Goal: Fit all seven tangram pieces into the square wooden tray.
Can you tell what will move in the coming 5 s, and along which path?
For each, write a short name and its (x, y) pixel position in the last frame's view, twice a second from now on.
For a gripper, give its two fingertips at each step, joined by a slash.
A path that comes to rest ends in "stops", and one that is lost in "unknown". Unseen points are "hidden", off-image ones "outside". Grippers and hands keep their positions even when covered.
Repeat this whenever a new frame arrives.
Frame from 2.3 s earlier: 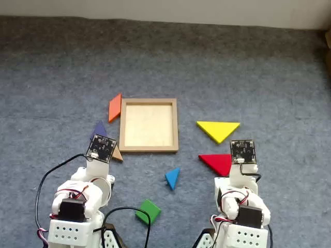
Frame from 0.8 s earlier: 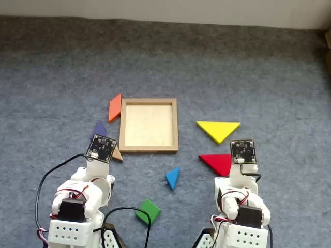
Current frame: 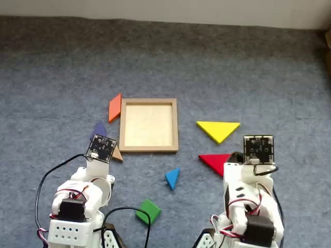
red large triangle: (221, 162) (221, 162) (221, 162) (220, 162) (219, 161) (221, 161) (224, 163) (227, 165) stops
right gripper: (234, 154)/(239, 154) (233, 145)/(238, 145) (238, 152)/(244, 153) (243, 158)/(249, 160) (230, 158)/(236, 158) (218, 156)/(225, 153) (223, 147)/(230, 144) (229, 138)/(236, 136) (232, 141)/(239, 135) (232, 159)/(236, 147) (232, 177)/(234, 159)

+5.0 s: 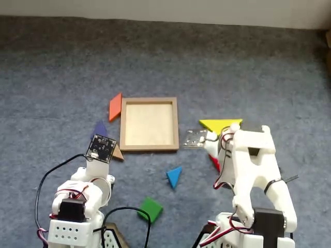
red large triangle: (228, 166) (228, 166) (228, 166) (228, 166) hidden hidden hidden (171, 120) (168, 122) stops
right gripper: (232, 177)/(234, 159) (232, 176)/(234, 159) (231, 175)/(234, 159) (231, 175)/(234, 159) (221, 159)/(229, 147) (204, 141)/(217, 133) (178, 128)/(193, 124) (162, 121)/(177, 120) (160, 124)/(177, 122) (158, 125)/(179, 121) (155, 126)/(175, 121)

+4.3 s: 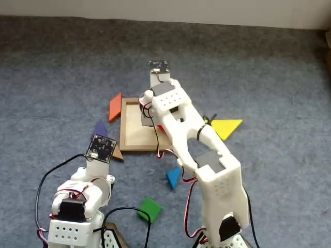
yellow large triangle: (222, 127) (222, 127) (222, 127) (222, 127) (222, 127) (222, 127) (222, 127) (222, 127) (222, 127) (222, 126) (229, 128)
right gripper: (159, 124)/(182, 120) (157, 125)/(177, 121) (154, 126)/(172, 121) (151, 128)/(169, 122) (148, 129)/(165, 123) (151, 127)/(168, 122) (163, 124)/(180, 119) (199, 124)/(213, 114) (231, 138)/(236, 118) (228, 143)/(230, 119) (228, 138)/(231, 117)

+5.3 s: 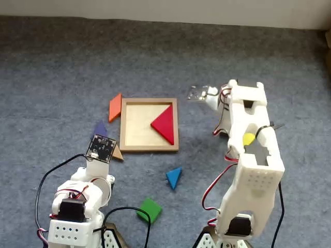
yellow large triangle: (243, 132) (244, 136) (245, 141) (240, 137) (235, 133) (232, 132) hidden (234, 128) (228, 119) hidden hidden
right gripper: (228, 135)/(232, 116) (251, 134)/(260, 122) (273, 134)/(289, 128) (248, 134)/(265, 124) (222, 134)/(241, 121) (227, 141)/(244, 125) (230, 144)/(244, 128) (230, 141)/(242, 127) (224, 130)/(235, 117) (195, 120)/(202, 106) (171, 119)/(175, 105)

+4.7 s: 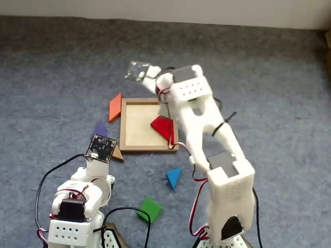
right gripper: (178, 118)/(183, 103) (166, 120)/(170, 105) (154, 123)/(157, 107) (156, 121)/(161, 104) (156, 110)/(167, 101) (160, 115)/(171, 106) (168, 119)/(178, 110) (179, 117)/(189, 109) (189, 137)/(201, 133) (193, 153)/(206, 149) (191, 165)/(205, 162)

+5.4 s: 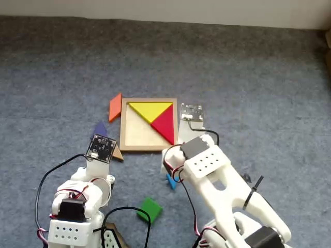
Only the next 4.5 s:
right gripper: (178, 174)/(195, 175) (169, 177)/(187, 178) (169, 179)/(187, 180) (170, 179)/(186, 180) (172, 177)/(185, 179) (167, 177)/(181, 179) (157, 182)/(172, 182) (161, 180)/(176, 181) (162, 178)/(177, 179) (164, 176)/(178, 177)

